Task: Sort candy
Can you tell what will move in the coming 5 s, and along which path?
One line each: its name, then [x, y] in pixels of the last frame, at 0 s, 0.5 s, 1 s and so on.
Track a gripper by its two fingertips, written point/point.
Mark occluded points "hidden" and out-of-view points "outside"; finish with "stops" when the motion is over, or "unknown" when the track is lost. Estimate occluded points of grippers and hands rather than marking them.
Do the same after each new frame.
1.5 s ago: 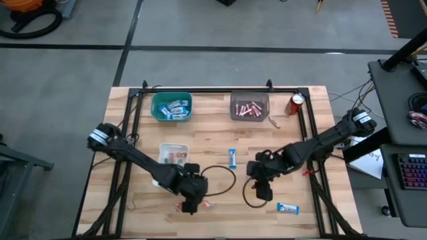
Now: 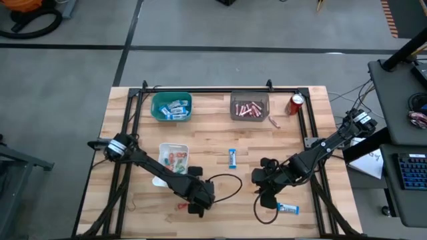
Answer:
robot's left gripper: [200, 189]/[200, 190] [205, 192]/[205, 192] [205, 189]/[205, 189] [176, 167]/[176, 167] [182, 176]/[182, 176] [194, 200]/[194, 200] [195, 209]/[195, 209] [195, 212]/[195, 212] [199, 206]/[199, 206] [200, 199]/[200, 199] [200, 198]/[200, 198]
robot's right gripper: [256, 192]/[256, 184] [257, 195]/[257, 186] [258, 197]/[258, 188] [258, 197]/[259, 188] [252, 196]/[252, 187] [245, 192]/[245, 184] [255, 209]/[255, 200] [279, 206]/[282, 198] [250, 172]/[255, 166] [230, 157]/[238, 152] [230, 160]/[238, 156]

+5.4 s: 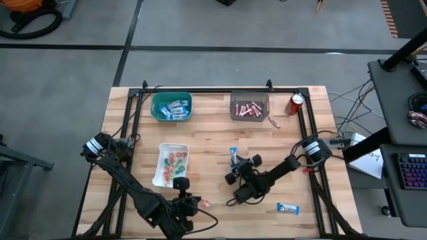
blue candy bar: [234, 157] [235, 160] [236, 163] [236, 163] [236, 163] [236, 163] [236, 161] [233, 158] [228, 154] [206, 124] [191, 114]
robot's left gripper: [200, 198]/[200, 198] [206, 200]/[206, 200] [207, 207]/[207, 207] [205, 210]/[205, 210] [202, 176]/[202, 176] [200, 165]/[200, 165] [200, 165]/[200, 165] [199, 165]/[199, 165] [199, 165]/[199, 165] [190, 152]/[190, 152] [178, 142]/[178, 142]
robot's right gripper: [234, 160]/[238, 157] [237, 164]/[237, 164] [244, 167]/[245, 167] [244, 168]/[244, 168] [239, 167]/[240, 163] [237, 166]/[241, 156] [235, 167]/[240, 158] [236, 165]/[238, 161] [231, 161]/[231, 160] [207, 124]/[208, 123] [185, 108]/[186, 107]

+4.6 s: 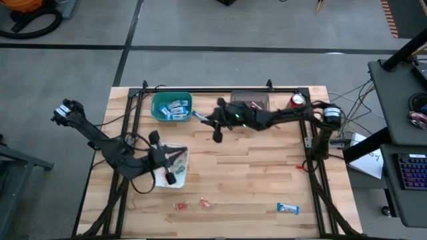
blue candy bar: [200, 117] [189, 113] [178, 109] [175, 108] stops
robot's left gripper: [187, 149]/[187, 149] [177, 140]/[177, 140] [179, 142]/[179, 142] [183, 149]/[183, 149] [187, 153]/[187, 153] [191, 157]/[191, 157] [191, 157]/[191, 157] [193, 159]/[193, 159] [200, 184]/[200, 184] [205, 191]/[204, 198] [210, 199]/[210, 206]
robot's right gripper: [203, 121]/[203, 120] [183, 106]/[184, 105] [182, 107]/[184, 102] [190, 131]/[189, 124] [205, 147]/[205, 140] [208, 149]/[208, 145] [208, 149]/[208, 145] [218, 162]/[218, 158] [228, 175]/[228, 172] [247, 187]/[246, 184] [252, 189]/[250, 185]

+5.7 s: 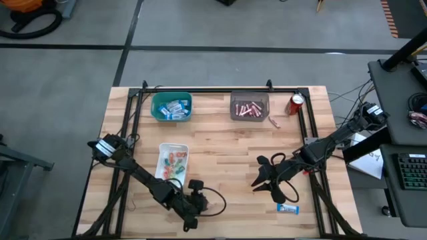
blue candy bar: [288, 209] [288, 209] [288, 209] [288, 209] [288, 209] [288, 209] [288, 209] [287, 209] [287, 208] [283, 206] [264, 198]
robot's left gripper: [208, 203]/[207, 208] [208, 207]/[208, 207] [200, 188]/[200, 188] [174, 159]/[174, 159] [182, 161]/[182, 162] [194, 179]/[195, 181] [198, 183]/[198, 185] stops
robot's right gripper: [253, 190]/[252, 187] [253, 190]/[252, 187] [253, 190]/[251, 186] [246, 183]/[245, 179] [243, 184]/[243, 181] [256, 197]/[256, 195] [272, 206]/[273, 203] [292, 205]/[292, 202] [293, 213]/[293, 203] [284, 206]/[285, 200] [257, 197]/[258, 193]

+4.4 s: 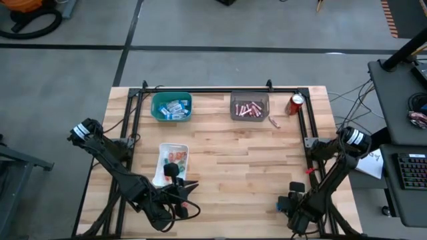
blue candy bar: [287, 208] [268, 200] [250, 191] [231, 183] [220, 183] [218, 181] [196, 153] [180, 109] hidden hidden hidden
robot's left gripper: [198, 182]/[198, 183] [199, 182]/[200, 183] [210, 187]/[211, 190] [214, 174]/[215, 185] [223, 177]/[224, 188] [224, 180]/[224, 181] [203, 153]/[204, 153] [172, 106]/[172, 107] [173, 105]/[174, 106] [170, 103]/[173, 107] [173, 95]/[177, 100]
robot's right gripper: [289, 210]/[289, 202] [261, 199]/[262, 196] [245, 184]/[245, 182] [237, 183]/[237, 182] [226, 183]/[226, 181] [223, 180]/[224, 178] [217, 166]/[220, 157] [221, 148]/[225, 139] [224, 135]/[228, 128] [225, 132]/[230, 125] [255, 124]/[261, 117]

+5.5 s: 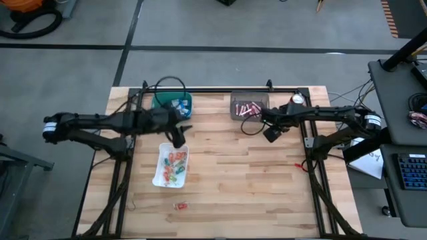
robot's left gripper: [189, 118]/[192, 124] [193, 128]/[195, 135] [193, 129]/[196, 136] [194, 129]/[196, 136] [194, 128]/[196, 136] [194, 129]/[196, 136] [198, 131]/[200, 138] stops
robot's right gripper: [276, 130]/[282, 125] [271, 125]/[277, 120] [272, 126]/[278, 121] [272, 128]/[278, 123] [273, 130]/[274, 130] [259, 143]/[260, 143] [245, 105]/[246, 105] [250, 106]/[250, 106] [248, 108]/[249, 108] [250, 111]/[250, 111] [255, 109]/[255, 108]

